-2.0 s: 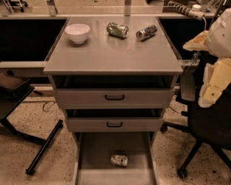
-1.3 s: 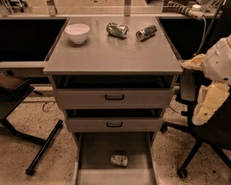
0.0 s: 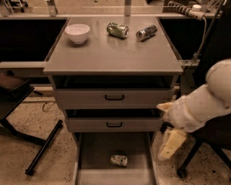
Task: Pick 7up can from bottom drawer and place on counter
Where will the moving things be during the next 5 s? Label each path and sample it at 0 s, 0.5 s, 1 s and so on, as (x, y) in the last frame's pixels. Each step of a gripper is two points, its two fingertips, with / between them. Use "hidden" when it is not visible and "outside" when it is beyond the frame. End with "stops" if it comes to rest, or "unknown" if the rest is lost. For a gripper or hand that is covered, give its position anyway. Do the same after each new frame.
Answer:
robot gripper: (157, 106)/(160, 158) (151, 127)/(149, 176) (148, 128)/(147, 177) (140, 136)/(133, 179) (136, 133)/(124, 168) (135, 130)/(118, 159) (134, 132)/(118, 160) (132, 138)/(116, 164) (133, 145)/(116, 168) (132, 150)/(115, 170) (131, 150)/(113, 170)

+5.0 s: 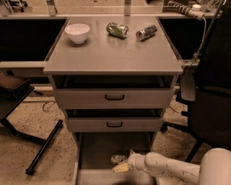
robot gripper: (131, 150)/(113, 170) (127, 149)/(108, 168) (124, 150)/(106, 168) (123, 147)/(105, 165) (123, 146)/(105, 164) (127, 146)/(109, 164) (130, 147)/(113, 163) (133, 148)/(116, 166) (131, 151)/(117, 170) (127, 152)/(116, 174) (125, 152)/(113, 173)

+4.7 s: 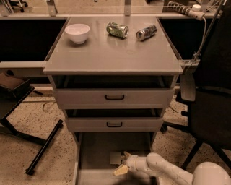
crushed 7up can: (118, 159) (118, 159) (118, 158) (118, 157) (117, 155) (115, 156) (113, 156) (112, 157) (113, 157) (123, 152) (132, 150)
robot gripper: (125, 152)/(114, 174) (125, 151)/(113, 172) (125, 151)/(112, 172) (125, 151)/(111, 171) (125, 152)/(110, 171) (122, 154)/(111, 169) (119, 155)/(111, 166) (117, 156)/(112, 164) (118, 156)/(113, 164) (128, 149)/(123, 156) (133, 145)/(130, 150)

